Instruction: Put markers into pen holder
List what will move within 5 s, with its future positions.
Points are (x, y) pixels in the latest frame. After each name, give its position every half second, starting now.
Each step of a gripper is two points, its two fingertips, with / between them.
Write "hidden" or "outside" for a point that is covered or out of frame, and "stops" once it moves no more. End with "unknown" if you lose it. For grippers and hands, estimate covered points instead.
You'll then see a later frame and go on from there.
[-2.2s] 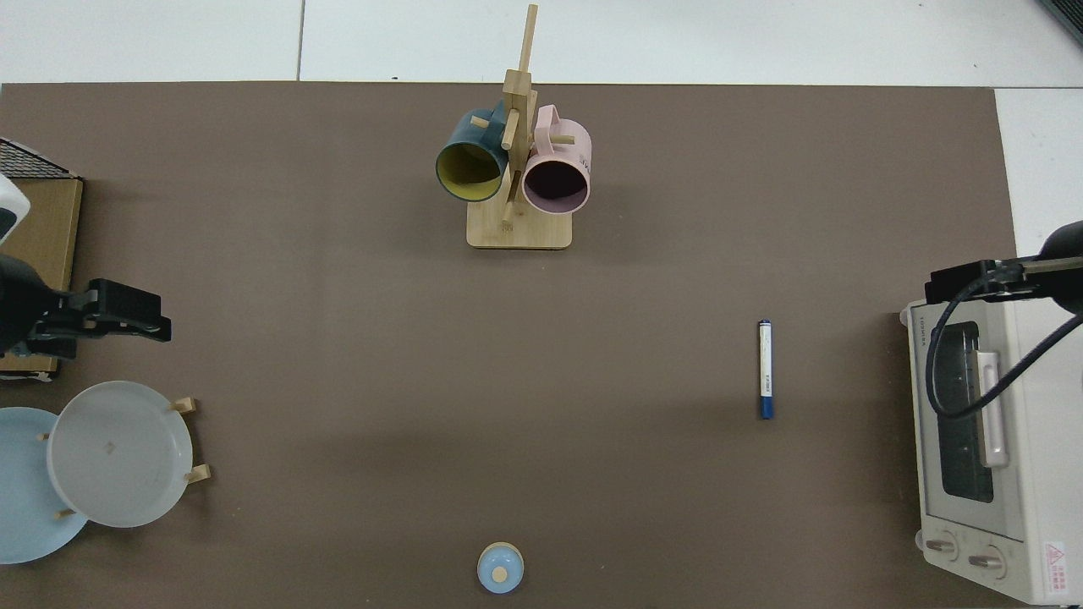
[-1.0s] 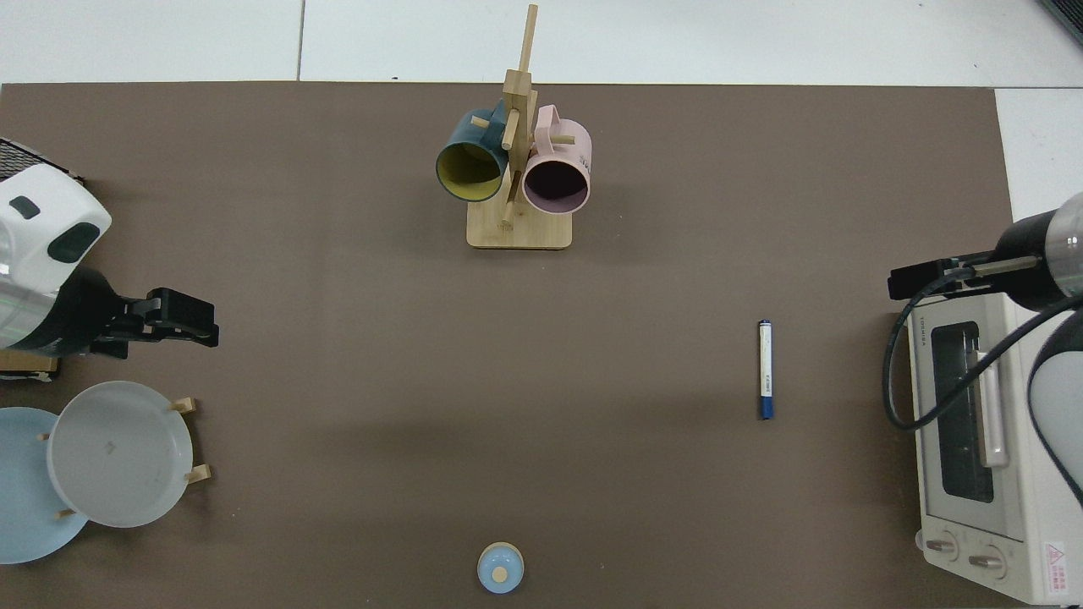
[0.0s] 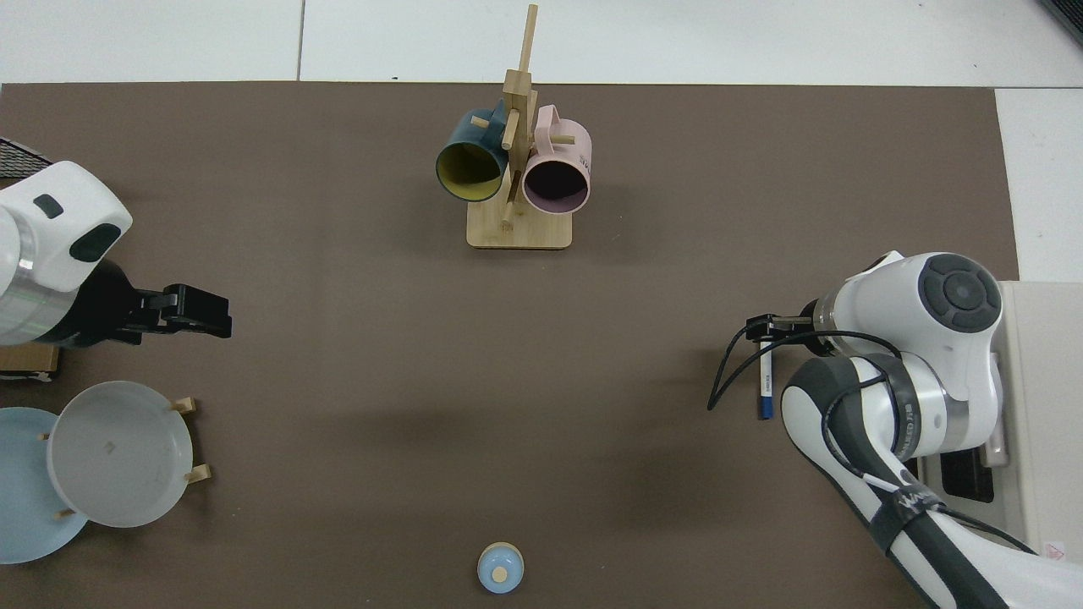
white marker with blue cap: (765, 369) (765, 369) (765, 369) (754, 369) (707, 381) (636, 401) (584, 376) (516, 340) (448, 325) (421, 326) (421, 326)
robot's left gripper: (225, 329)/(139, 337) (249, 334)/(164, 338) (251, 326)/(167, 330) (250, 326)/(166, 331) (251, 326)/(167, 330) (252, 332)/(169, 335) (245, 337)/(162, 336) (227, 370)/(163, 326) (247, 390)/(192, 324) (326, 395)/(288, 306) (381, 387)/(359, 294)
robot's right gripper: (819, 342)/(757, 337) (807, 349)/(748, 342) (787, 349)/(755, 345) (764, 346)/(754, 344) (738, 347)/(726, 342) (655, 381)/(643, 373) (607, 372)/(598, 360) (545, 335)/(541, 320) (474, 325)/(473, 310) (455, 331)/(453, 316) (455, 331)/(454, 316)

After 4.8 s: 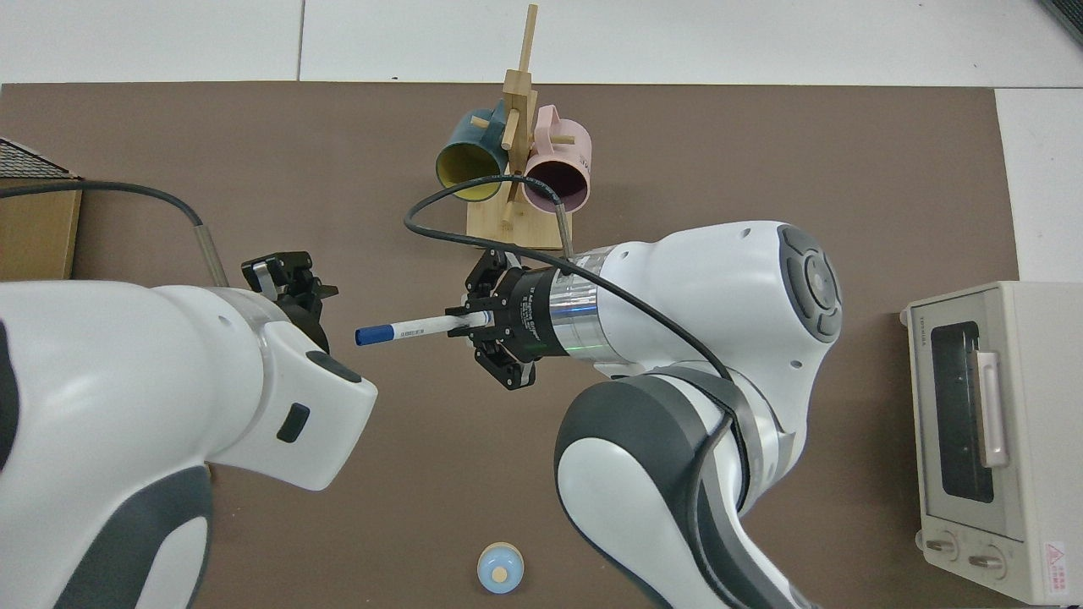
white marker with blue cap: (421, 326) (421, 326) (421, 326) (406, 327) (361, 329) (269, 326) (120, 324) (20, 328) hidden hidden hidden
robot's left gripper: (359, 391)/(332, 297) (410, 389)/(395, 300) (415, 339)/(413, 321) (413, 339)/(412, 323) (342, 344)/(339, 329) (245, 343)/(240, 329) (86, 341)/(79, 327) outside outside outside outside
robot's right gripper: (455, 331)/(453, 316) (456, 330)/(454, 315) (456, 331)/(454, 317) (455, 332)/(453, 317) (469, 341)/(459, 294) (609, 365)/(546, 307) (812, 310)/(728, 292) (947, 272)/(860, 280) (978, 270)/(888, 278) stops

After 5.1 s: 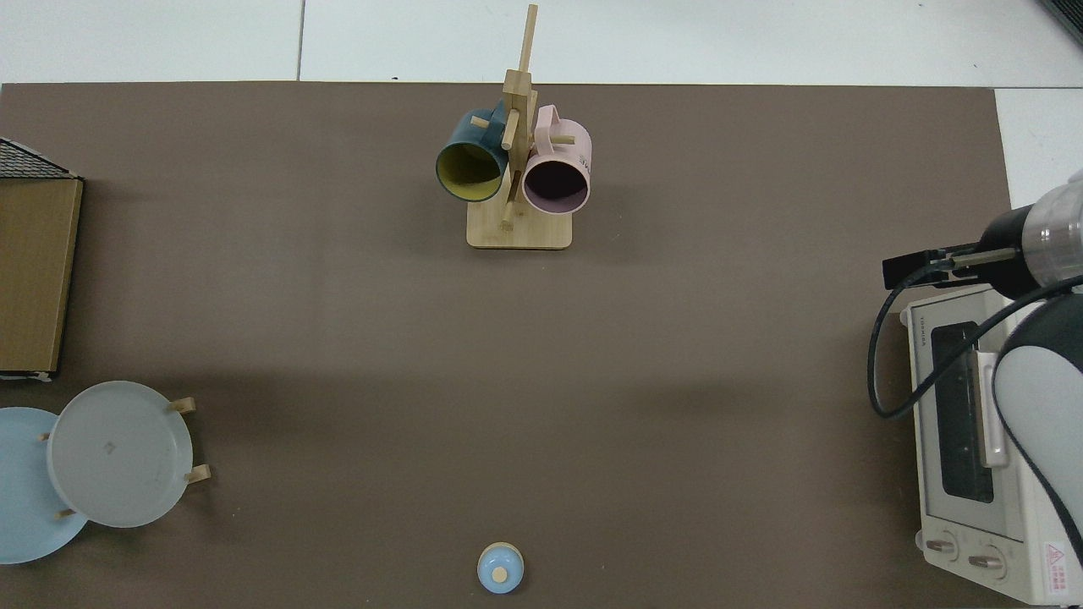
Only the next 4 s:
robot's left gripper: outside outside outside (17, 337)/outside (128, 297)/(40, 274) (125, 296)/(27, 277) (98, 287)/(6, 274) (119, 275)/(26, 258) (128, 306)/(37, 293)
robot's right gripper: (981, 270)/(892, 278) (981, 270)/(892, 278) (981, 270)/(892, 278) (981, 270)/(892, 278) (981, 270)/(892, 278) (981, 270)/(892, 278) (981, 270)/(892, 278) (981, 270)/(892, 278) (996, 301)/(904, 308)

